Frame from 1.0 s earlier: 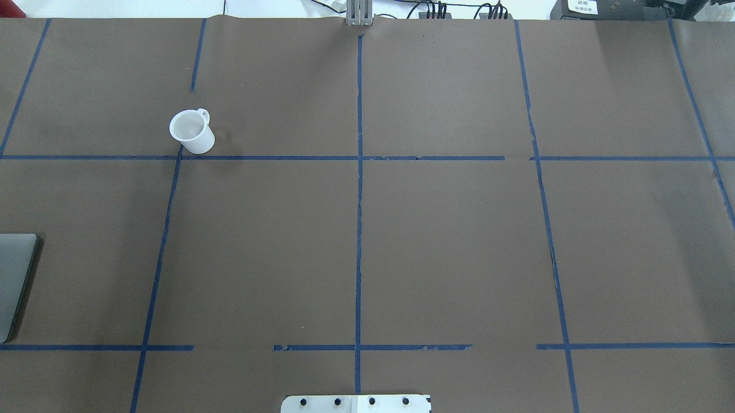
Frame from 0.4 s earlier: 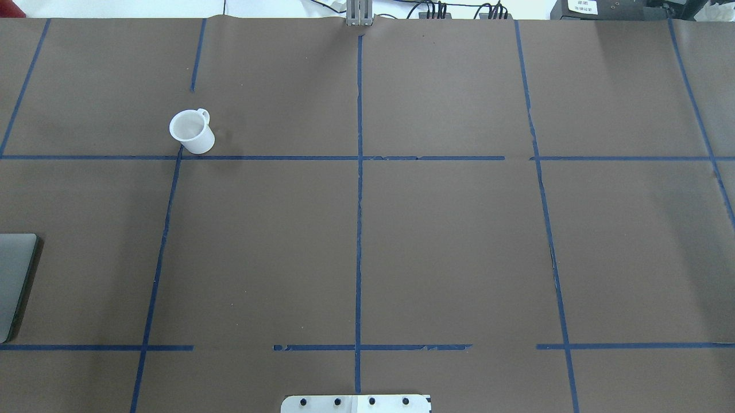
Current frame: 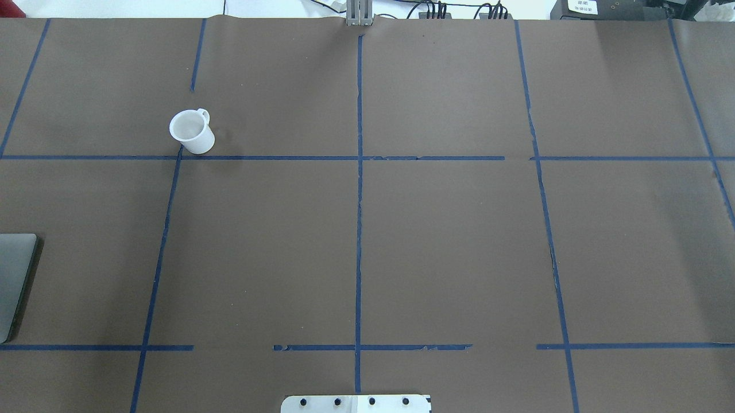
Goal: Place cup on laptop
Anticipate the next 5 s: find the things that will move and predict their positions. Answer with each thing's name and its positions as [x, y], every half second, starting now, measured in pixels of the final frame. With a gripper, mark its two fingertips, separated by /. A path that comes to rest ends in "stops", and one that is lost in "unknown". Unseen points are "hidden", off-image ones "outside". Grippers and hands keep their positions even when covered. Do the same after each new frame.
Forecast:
white cup: [193, 131] [193, 131] [193, 131] [193, 131] [193, 131] [195, 133] [185, 128] [112, 115] [28, 120] hidden hidden
robot's left gripper: outside outside [93, 90]/[132, 93] [165, 91]/[202, 91] [185, 114]/[221, 115] [198, 125]/[217, 126] [198, 118]/[204, 118] [132, 94]/[139, 94] [12, 124]/[19, 126] outside outside

